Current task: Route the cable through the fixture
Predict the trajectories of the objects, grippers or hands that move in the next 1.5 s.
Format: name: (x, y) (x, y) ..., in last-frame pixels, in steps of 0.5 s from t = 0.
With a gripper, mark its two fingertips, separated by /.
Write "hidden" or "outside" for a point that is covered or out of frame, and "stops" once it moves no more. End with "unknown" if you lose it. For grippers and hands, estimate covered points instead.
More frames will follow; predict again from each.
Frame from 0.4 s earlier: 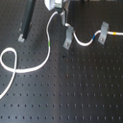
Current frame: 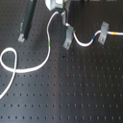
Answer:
white cable with colored bands: (49, 46) (51, 44) (52, 43) (50, 44)
robot gripper: (64, 25)/(67, 24) (67, 21)/(70, 20) (67, 19)/(70, 19) (64, 21)/(66, 20)

